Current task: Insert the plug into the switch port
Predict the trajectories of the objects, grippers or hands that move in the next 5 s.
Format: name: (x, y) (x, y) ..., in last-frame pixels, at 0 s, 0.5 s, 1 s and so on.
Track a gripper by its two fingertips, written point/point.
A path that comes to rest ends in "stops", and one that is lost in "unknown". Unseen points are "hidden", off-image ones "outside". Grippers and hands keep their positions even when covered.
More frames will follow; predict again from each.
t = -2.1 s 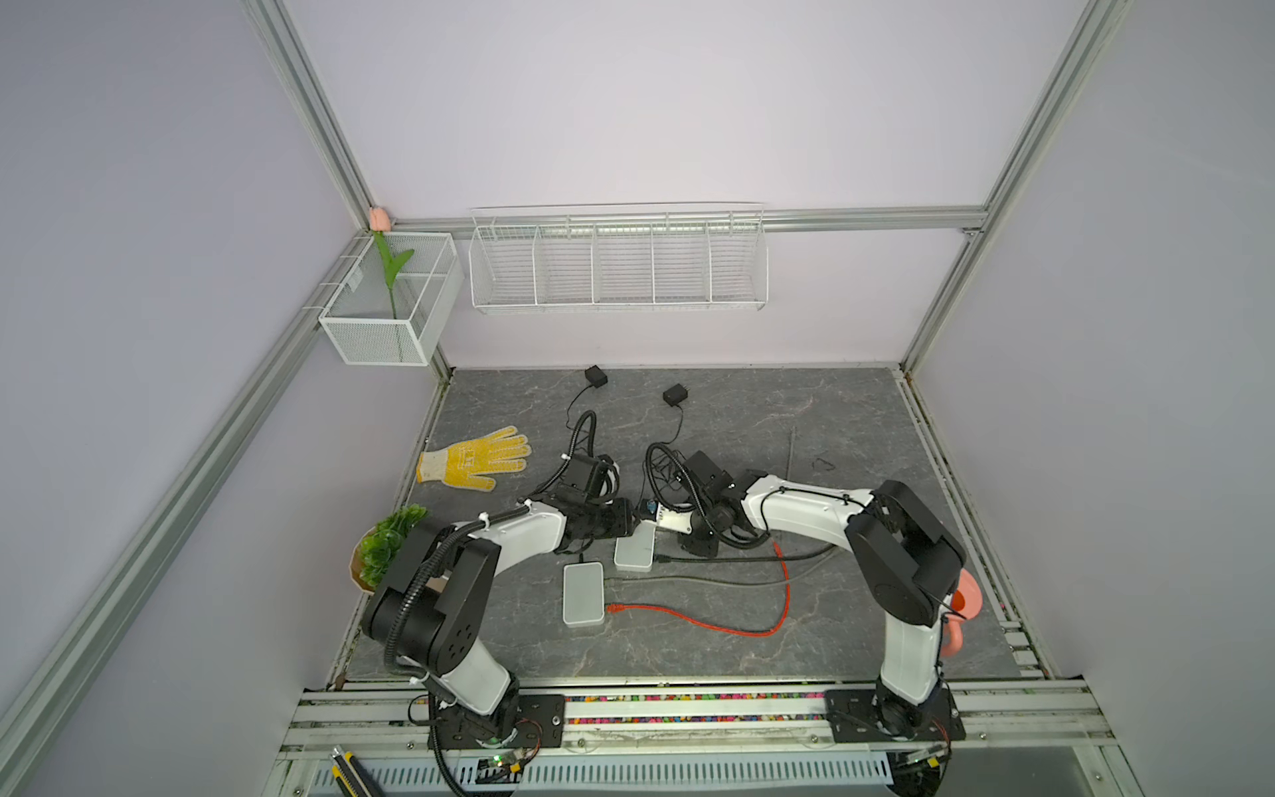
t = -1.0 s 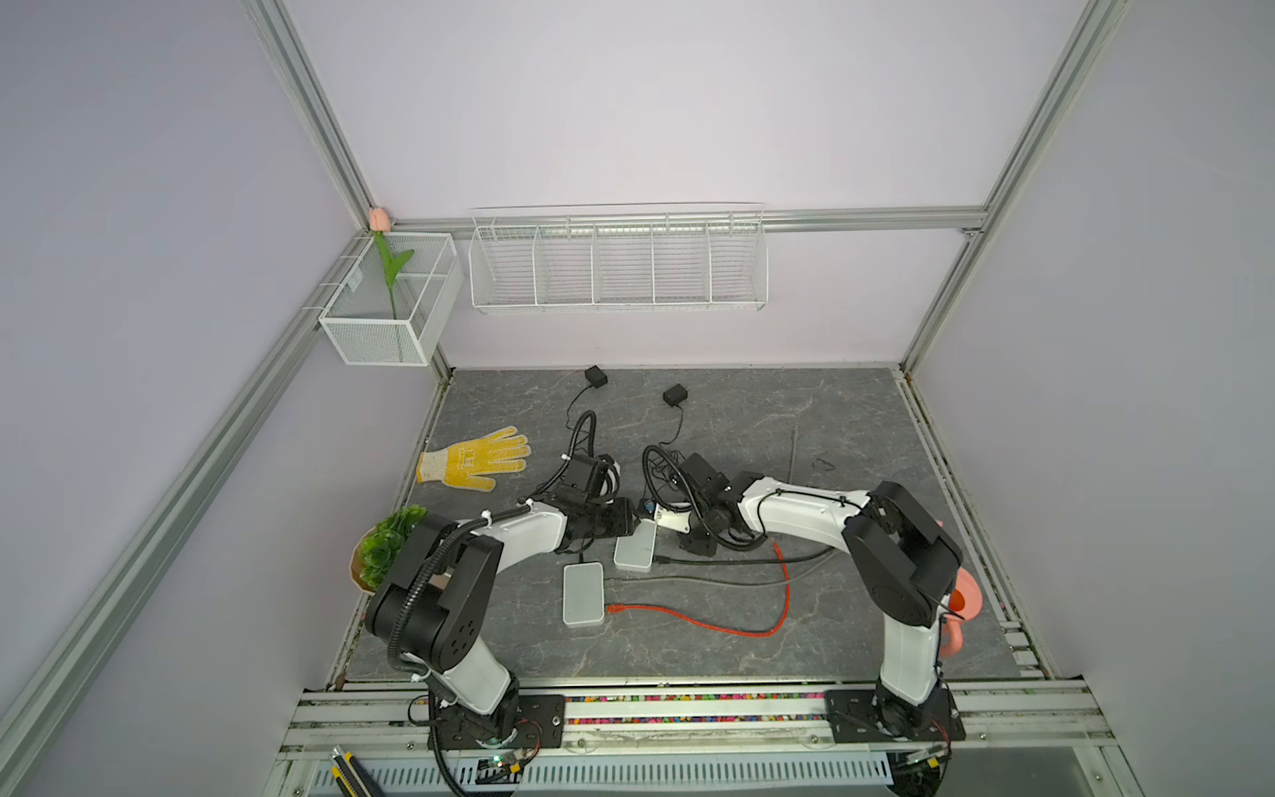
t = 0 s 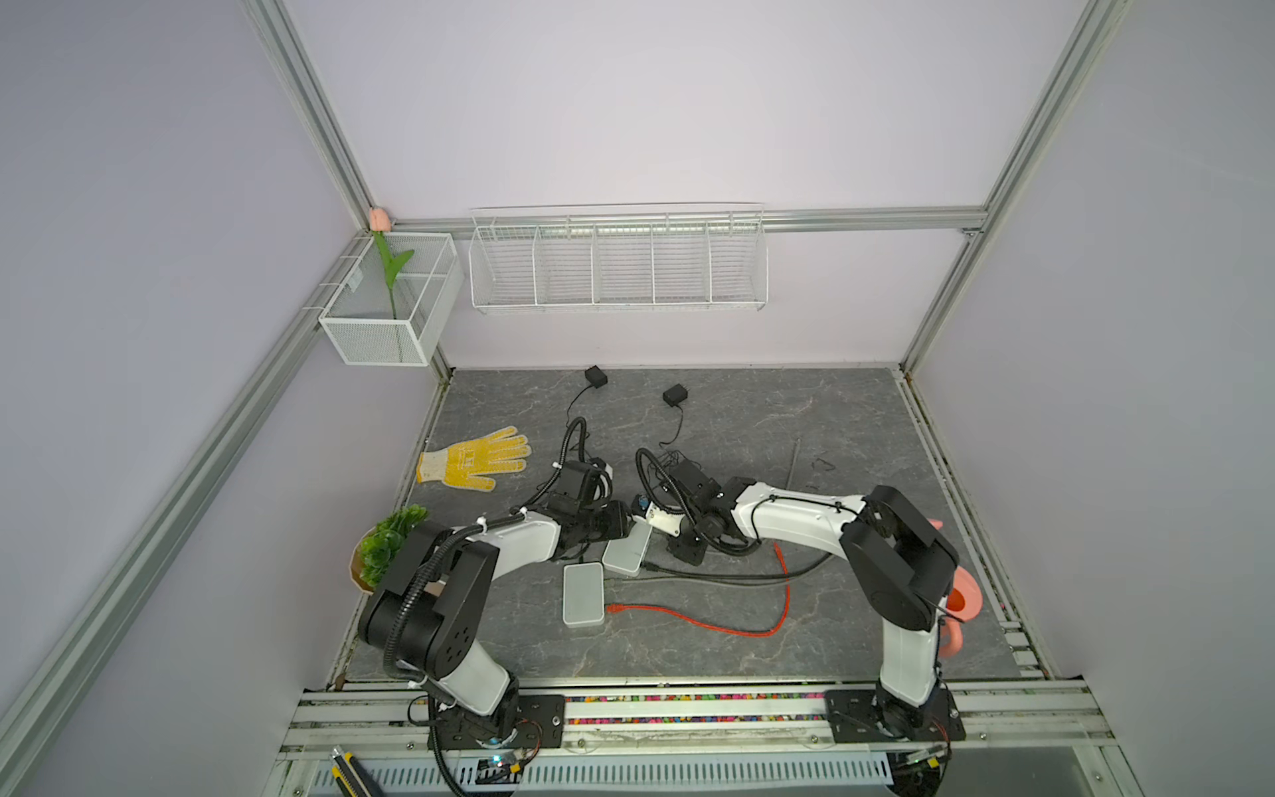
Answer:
white network switch: (628, 546) (626, 543) (624, 541) (626, 538) (628, 536) (641, 540) (645, 524) stops
black ethernet cable: (747, 576) (745, 579) (744, 582) (745, 581) (747, 578) (759, 552) (763, 476) stops
left gripper: (630, 518)/(622, 536) (629, 516)/(620, 535) (628, 515)/(618, 534) (630, 513)/(620, 533) (632, 512)/(622, 532) (634, 518)/(628, 538) (634, 522)/(640, 544) (636, 511)/(634, 533) (624, 502)/(620, 525) (597, 489)/(593, 515) (576, 479)/(576, 509)
right gripper: (667, 558)/(675, 550) (664, 557)/(672, 548) (661, 556)/(669, 547) (661, 552)/(669, 542) (661, 548)/(669, 538) (667, 538)/(673, 528) (671, 518)/(671, 506) (670, 514)/(669, 500) (676, 507)/(670, 492) (700, 489)/(684, 466) (753, 480)/(735, 451)

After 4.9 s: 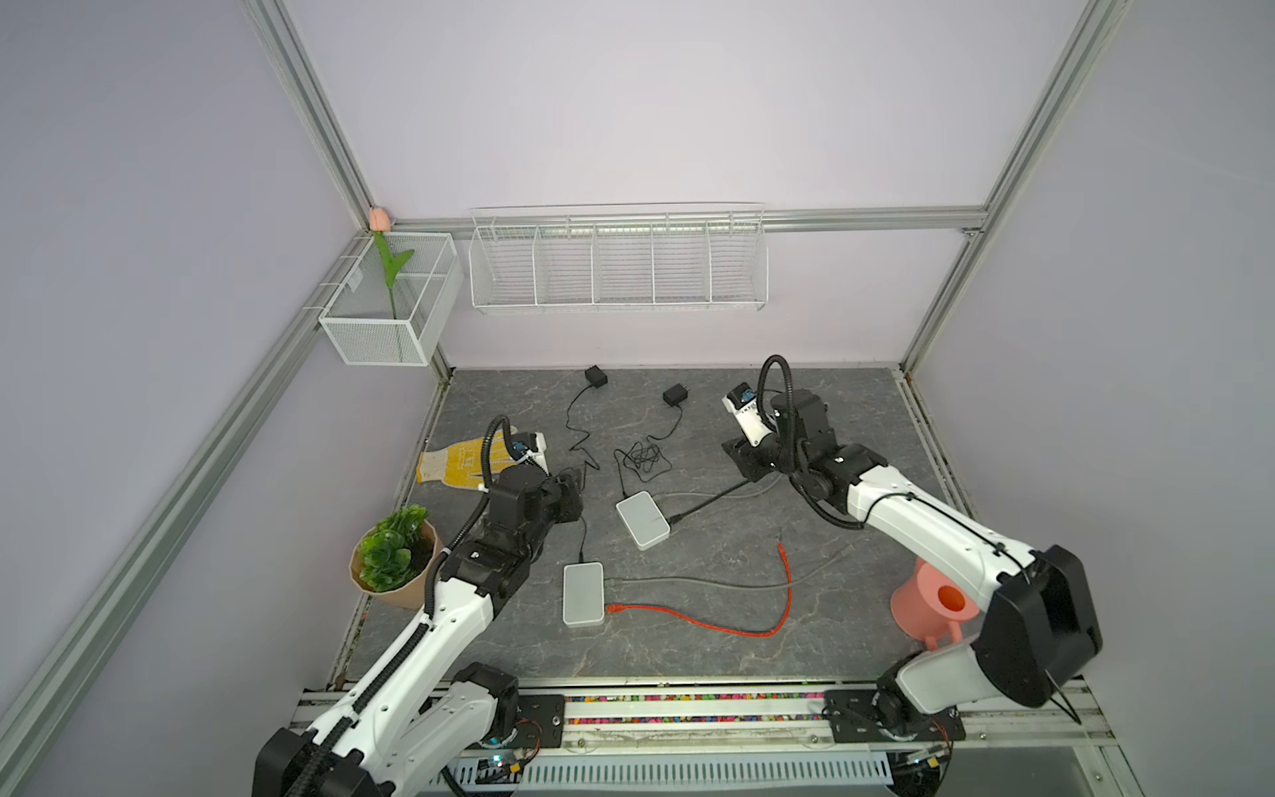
left gripper: (578, 480)/(578, 510) (563, 475)/(566, 507) (552, 480)/(561, 510) (537, 484)/(554, 515) (512, 486)/(541, 510) (472, 499)/(514, 493) (462, 506)/(504, 494) (469, 509)/(510, 500) (475, 514)/(518, 506) stops
right gripper: (743, 478)/(725, 450) (806, 495)/(793, 458) (840, 520)/(840, 480) (864, 539)/(873, 495) (879, 549)/(892, 501) (890, 560)/(907, 513) (882, 572)/(899, 529) (872, 570)/(888, 530) (865, 562)/(881, 523) (858, 551)/(873, 515) (850, 543)/(867, 512)

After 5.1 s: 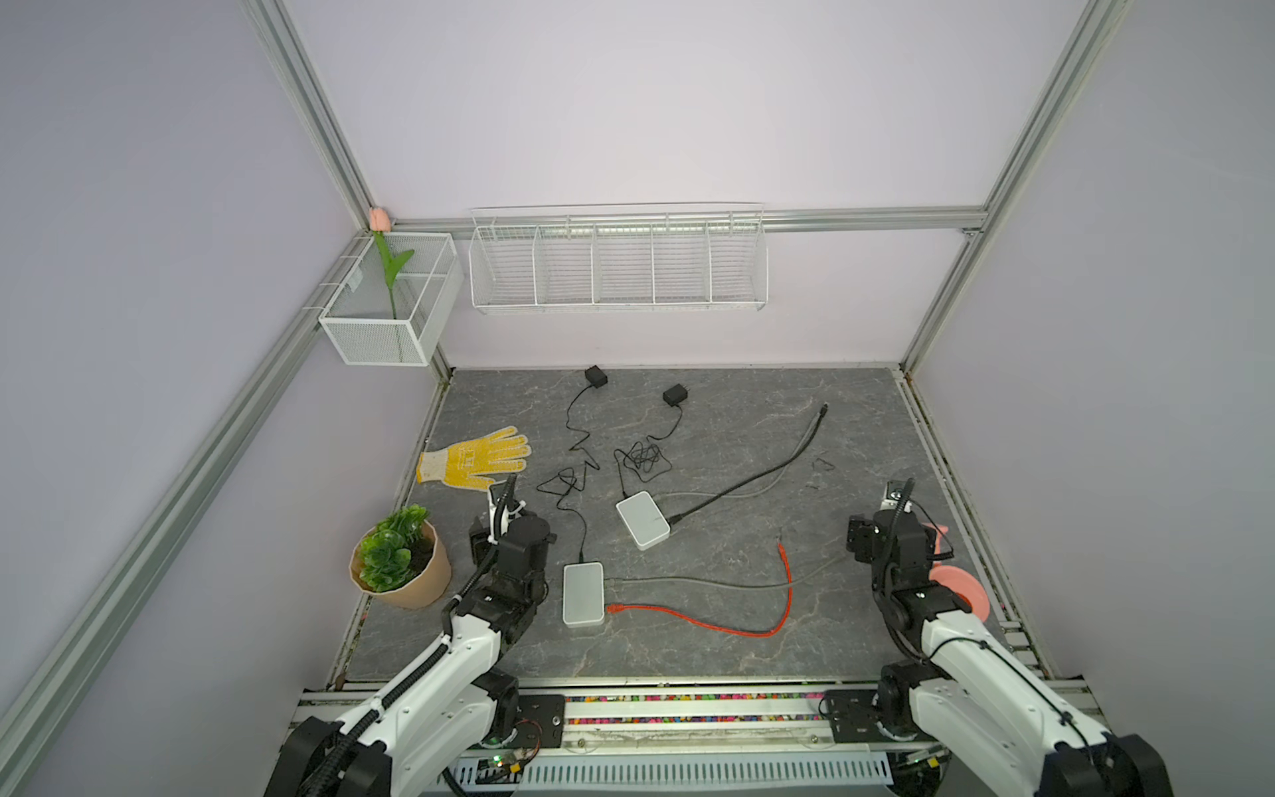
left gripper: (476, 518)/(522, 506) (474, 518)/(520, 504) (472, 517)/(519, 502) (468, 514)/(514, 495) (459, 521)/(508, 496) (454, 531)/(509, 505) (449, 533)/(505, 503) (448, 532)/(503, 499) (451, 525)/(505, 492) (446, 522)/(500, 486) (449, 514)/(506, 483)
right gripper: (849, 542)/(867, 512) (847, 534)/(869, 508) (844, 520)/(874, 501) (847, 506)/(888, 495) (854, 495)/(907, 494) (851, 490)/(907, 491) (846, 485)/(903, 488) (844, 482)/(901, 488) (840, 480)/(896, 486) stops

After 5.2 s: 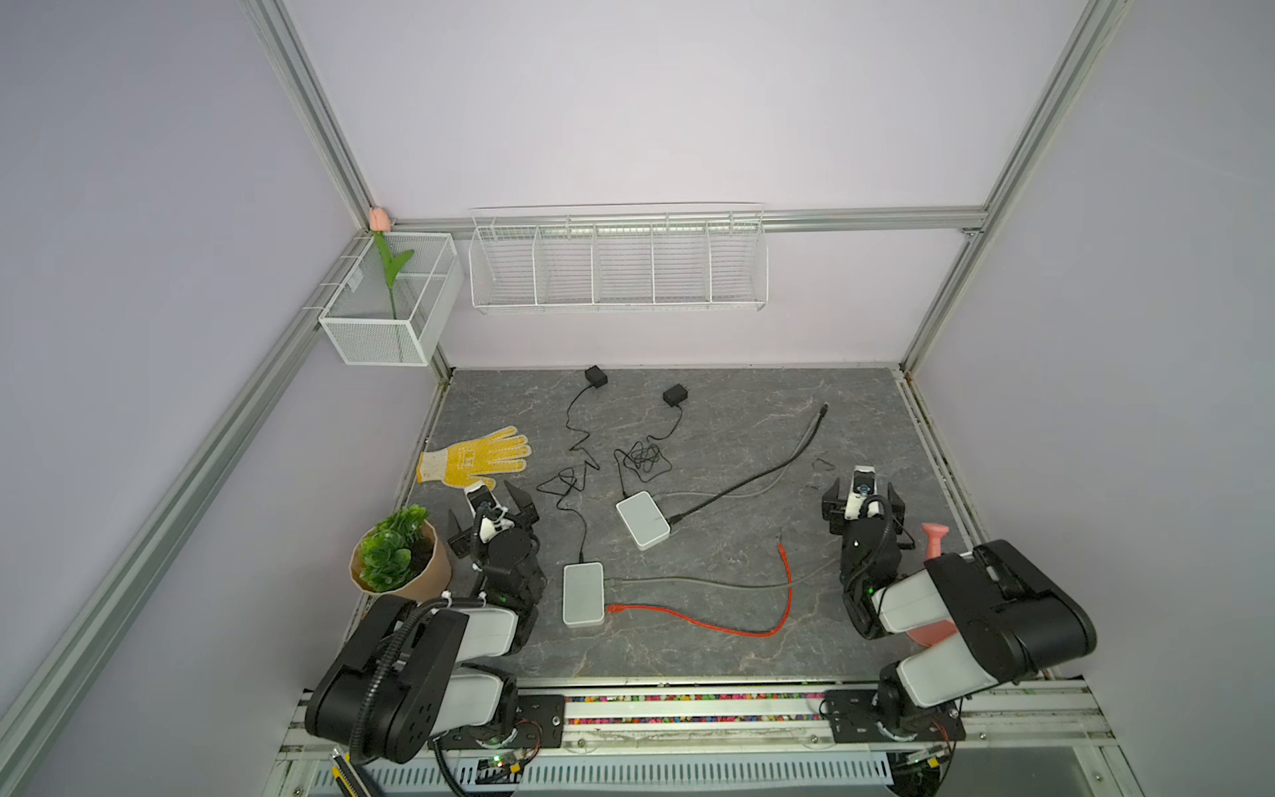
left gripper: (450, 512)/(508, 482) (456, 508)/(512, 480) (460, 504)/(518, 480) (470, 501)/(529, 482) (480, 497)/(540, 485) (488, 495)/(548, 486) (490, 492)/(549, 484) (486, 487)/(545, 479) (479, 474)/(536, 465) (491, 474)/(536, 471) (503, 474)/(536, 476)

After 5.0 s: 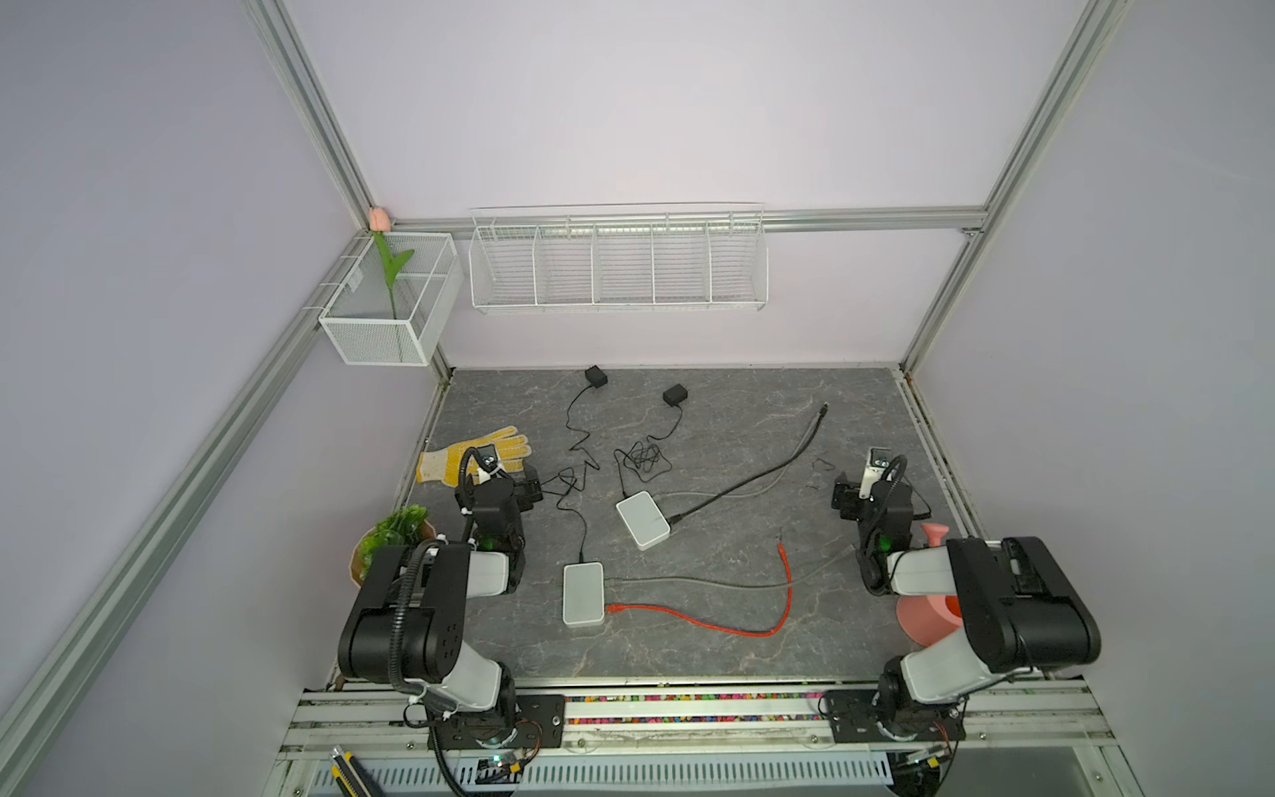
left gripper: (504, 474)/(536, 476) (530, 474)/(550, 492) stops

